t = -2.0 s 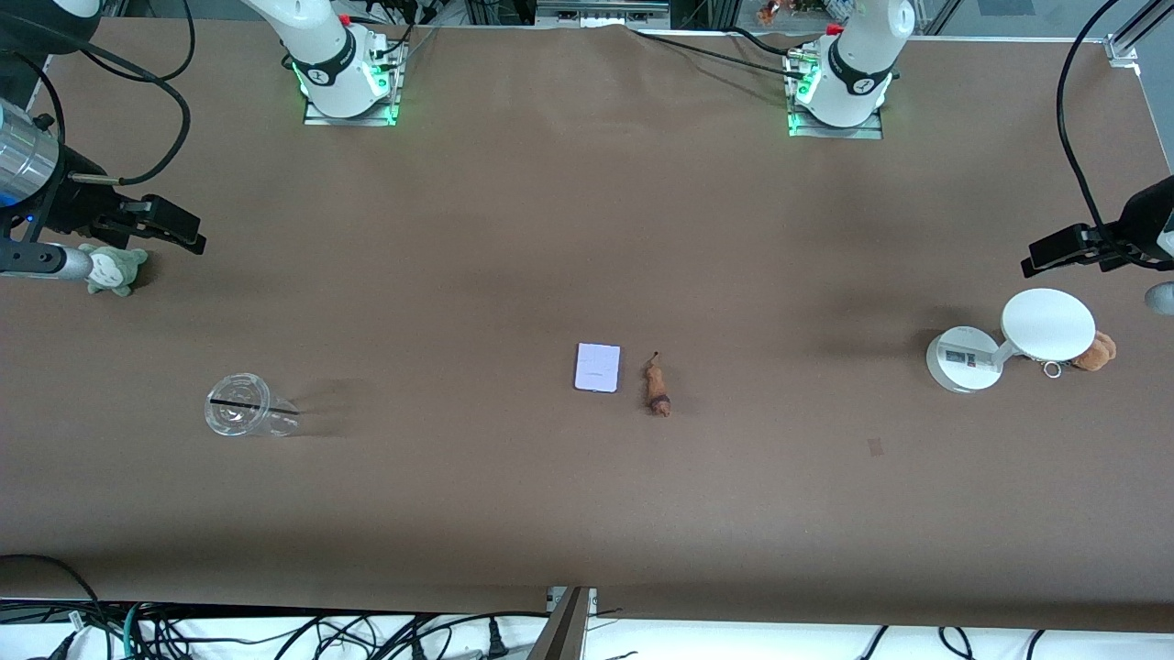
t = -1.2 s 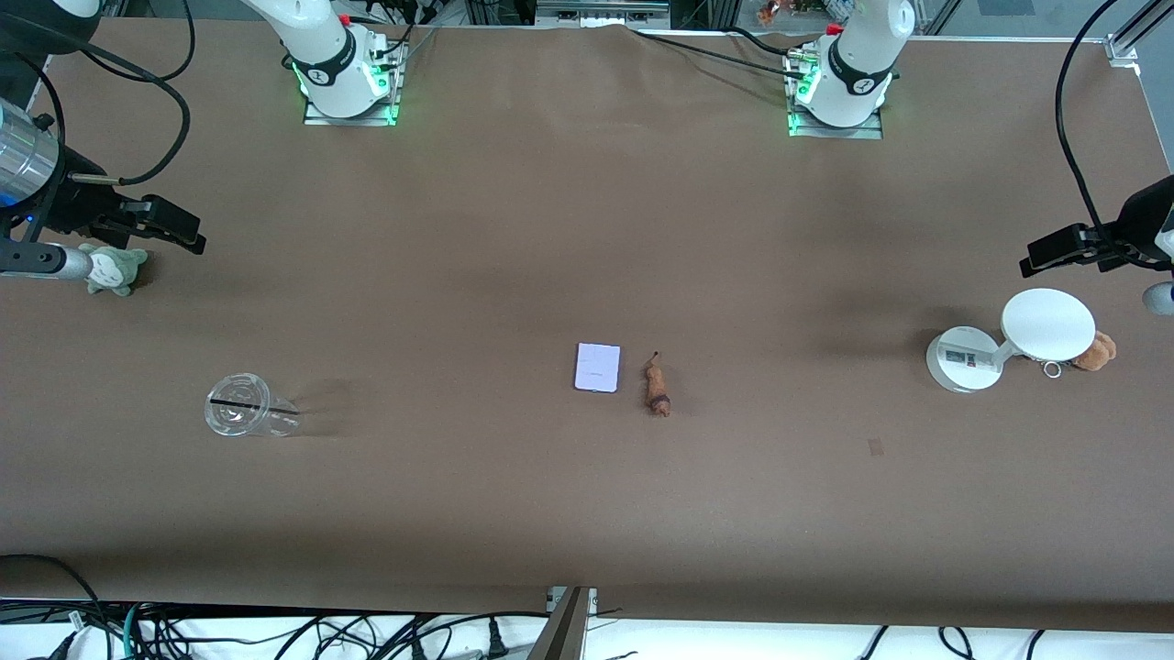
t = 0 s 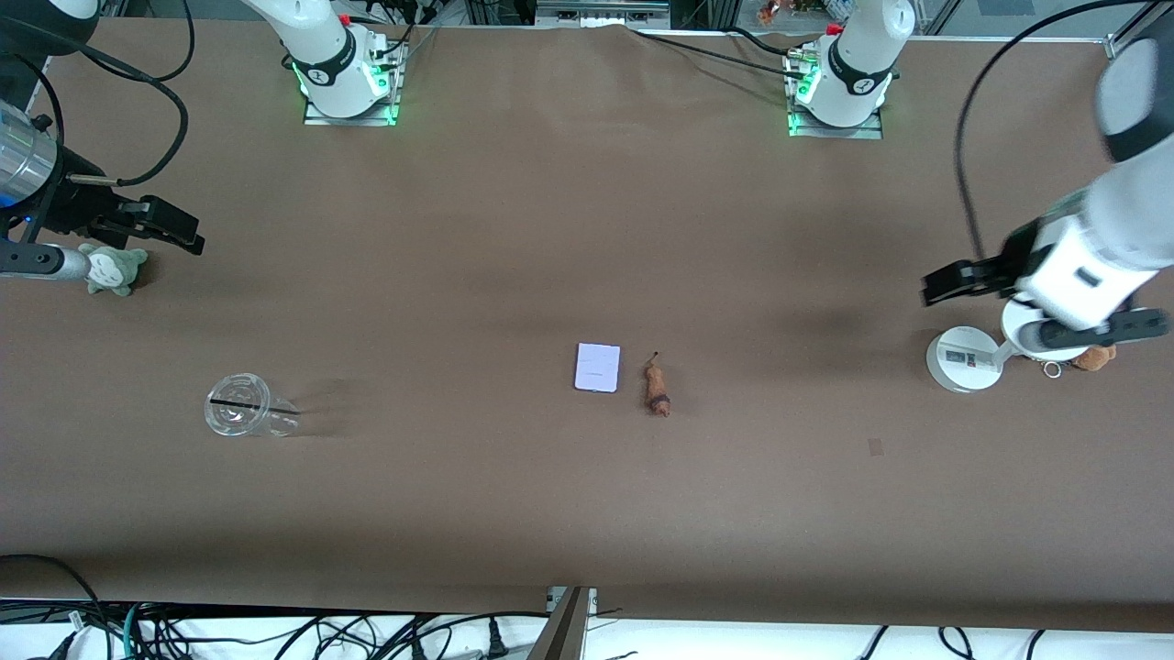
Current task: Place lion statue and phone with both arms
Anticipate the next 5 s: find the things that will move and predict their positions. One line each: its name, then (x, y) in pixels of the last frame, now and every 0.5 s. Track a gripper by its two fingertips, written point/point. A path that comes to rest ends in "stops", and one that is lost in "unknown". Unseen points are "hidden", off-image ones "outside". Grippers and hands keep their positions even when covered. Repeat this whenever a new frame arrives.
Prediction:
brown lion statue: (657, 385) (657, 385) (657, 385) hidden hidden hidden hidden (767, 400) (838, 377) (915, 357) (915, 356)
robot's left gripper: (924, 299)/(993, 292) (758, 341)/(821, 334) (667, 363)/(723, 357) (638, 382)/(689, 378) (621, 381)/(670, 378) (631, 387)/(679, 384) (647, 392)/(665, 389) (725, 405)/(743, 401) (812, 366)/(830, 363) (903, 353)/(922, 352) (898, 353)/(916, 352)
robot's right gripper: (129, 243)/(198, 248) (128, 243)/(197, 248) (128, 243)/(197, 249) (140, 256)/(203, 261) (150, 264)/(211, 270) (195, 294)/(253, 293) (210, 301)/(269, 289) (272, 316)/(332, 308) (378, 340)/(436, 343) (491, 366)/(541, 376) (541, 363)/(588, 375)

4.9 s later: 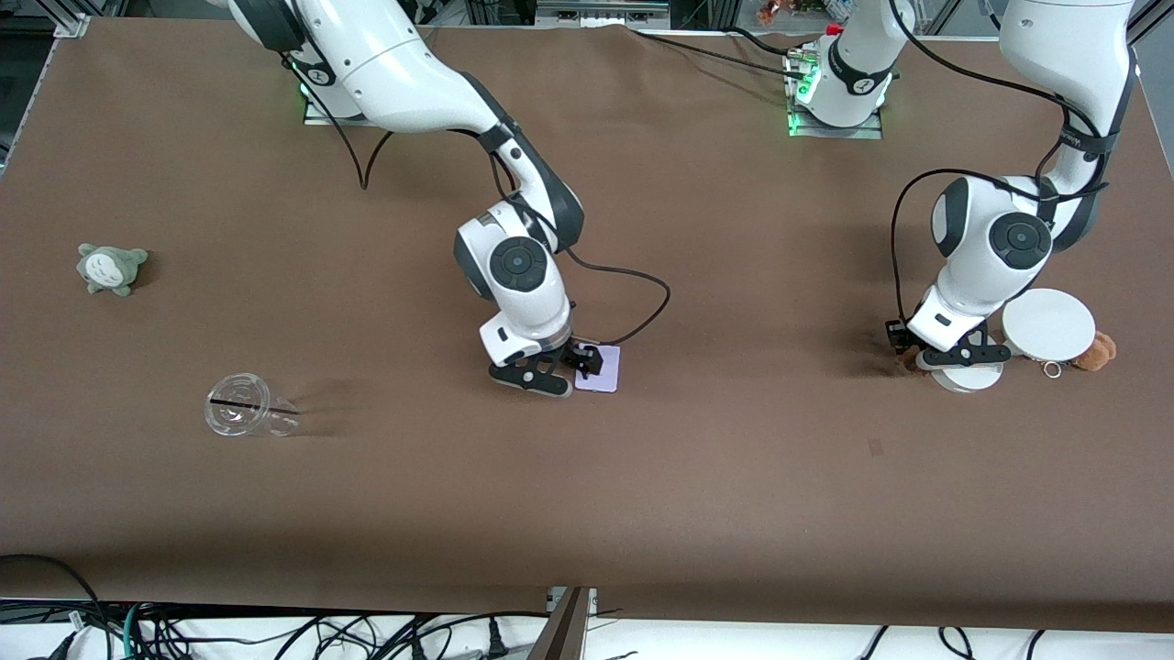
lavender folded phone: (598, 367) (598, 367) (598, 367) (598, 370) (547, 385) (466, 392) (393, 398) (375, 398) stops
robot's left gripper: (899, 352)/(918, 351) (897, 356)/(915, 355) (894, 364)/(931, 362) (897, 359)/(956, 354) (958, 335)/(1029, 325) (1016, 280)/(1085, 266) (1018, 267)/(1085, 253) (1010, 262)/(1080, 251) stops
robot's right gripper: (537, 363)/(584, 374) (565, 365)/(610, 377) (578, 365)/(624, 375) (580, 366)/(620, 373) (517, 384)/(561, 390) (393, 396)/(439, 399) (376, 388)/(418, 392) (353, 397)/(394, 395) (351, 399)/(397, 395) (317, 394)/(367, 392) (226, 326)/(284, 326)

